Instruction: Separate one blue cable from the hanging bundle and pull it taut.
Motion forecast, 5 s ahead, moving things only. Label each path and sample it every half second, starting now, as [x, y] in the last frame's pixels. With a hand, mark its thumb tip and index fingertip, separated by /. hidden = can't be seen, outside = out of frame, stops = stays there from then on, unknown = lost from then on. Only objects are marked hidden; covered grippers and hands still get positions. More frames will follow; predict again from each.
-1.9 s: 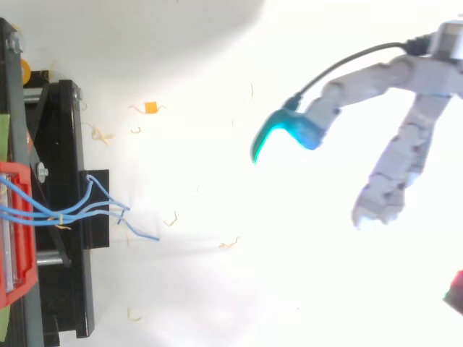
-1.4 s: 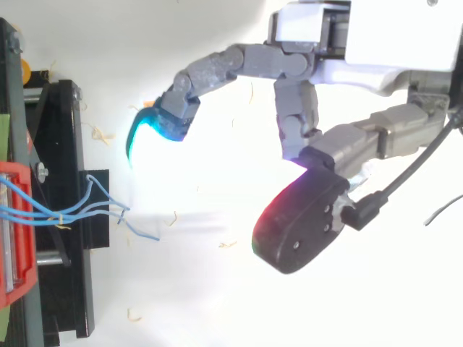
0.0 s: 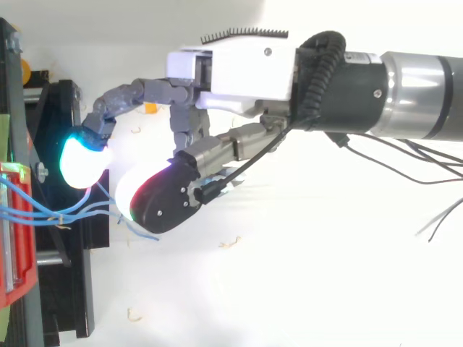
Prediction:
blue cable: [78, 205] [77, 214] [76, 228] [73, 248] [72, 267] [75, 274] [79, 274] [87, 275] [117, 282] [126, 285] [126, 285]
blue cable: [81, 215] [80, 222] [80, 233] [75, 253] [74, 273] [78, 280] [81, 282] [87, 287] [108, 306] [112, 304] [113, 305]
blue cable: [69, 219] [69, 227] [68, 238] [65, 258] [65, 276] [68, 282] [71, 282] [77, 289] [96, 324] [101, 326] [100, 330]
robot hand with glowing fingertips: [126, 214]/[80, 181] [109, 239]/[72, 204] [94, 269]/[72, 233] [82, 286]/[70, 259] [82, 305]/[75, 283] [86, 314]/[81, 293] [91, 313]/[87, 296] [103, 317]/[99, 302] [156, 346]/[150, 331] [173, 342]/[164, 330] [174, 344]/[164, 332]

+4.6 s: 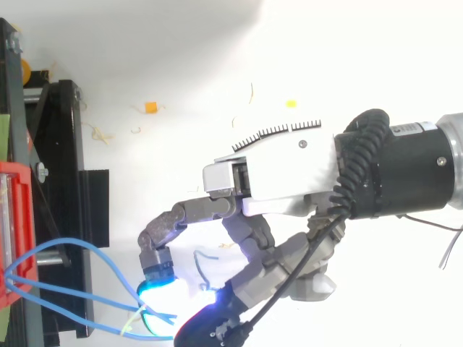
blue cable: [127, 286] [126, 285] [123, 282] [121, 281] [125, 285] [130, 289] [136, 292] [132, 289] [139, 296] [138, 300] [138, 304]
blue cable: [101, 327] [100, 330] [81, 308] [67, 292] [69, 297] [70, 302] stops
robot hand with glowing fingertips: [175, 341]/[165, 330] [174, 344]/[163, 333] [176, 344]/[165, 336] [179, 344]/[167, 338] [183, 343]/[172, 336] [188, 343]/[176, 333] [213, 346]/[181, 333] [176, 330]/[176, 333] [198, 346]/[176, 334] [200, 346]/[179, 333] [202, 346]/[182, 333]

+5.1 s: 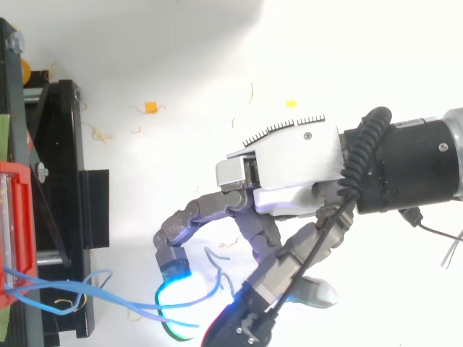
blue cable: [137, 304] [135, 300] [132, 296] [137, 288] [123, 251] [120, 247] [116, 244] [114, 236] [114, 210] [115, 189] [114, 212]
blue cable: [117, 301] [115, 296] [112, 292] [91, 249] [93, 241] [98, 241] [102, 241] stops
blue cable: [72, 304] [72, 304] [72, 304] [77, 291] stops
robot hand with glowing fingertips: [203, 346]/[182, 333] [192, 338]/[177, 325] [182, 328]/[171, 317] [201, 346]/[181, 322] [143, 250]/[176, 314] [150, 274]/[171, 305] [156, 299]/[165, 297] [155, 282]/[155, 268] [153, 233]/[150, 207] [155, 198]/[150, 159] [160, 234]/[148, 190]

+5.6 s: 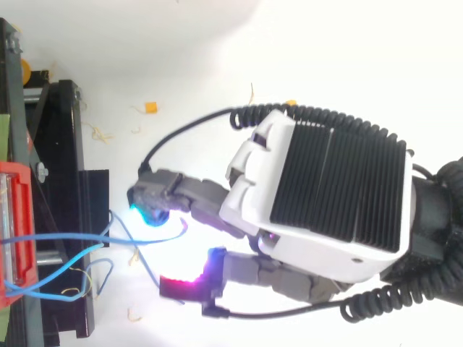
blue cable: [112, 240] [117, 253] [122, 267] [136, 274] [132, 270] [134, 275] [131, 290] [134, 293] [133, 294] [134, 300] [137, 311]
robot hand with glowing fingertips: [165, 278]/[146, 226] [177, 299]/[161, 245] [189, 321]/[175, 265] [176, 328]/[183, 270] [181, 313]/[187, 272] [181, 318]/[185, 279] [177, 341]/[179, 307] [175, 337]/[180, 308] [158, 316]/[181, 308] [161, 304]/[183, 305] [166, 314]/[185, 305]

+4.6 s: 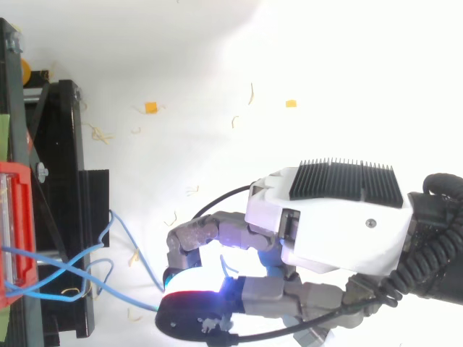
blue cable: [135, 301] [137, 313] [137, 313] [139, 315] [138, 312] [138, 308] [140, 304] [141, 300] [141, 299] [142, 297] [144, 302]
robot hand with glowing fingertips: [162, 302]/[184, 305] [166, 317]/[185, 305] [168, 318]/[185, 305] [172, 327]/[187, 305] [174, 335]/[187, 305] [176, 343]/[187, 305] [182, 343]/[188, 305] [182, 338]/[189, 304] [182, 336]/[190, 303] [182, 333]/[191, 301] [188, 331]/[196, 301]

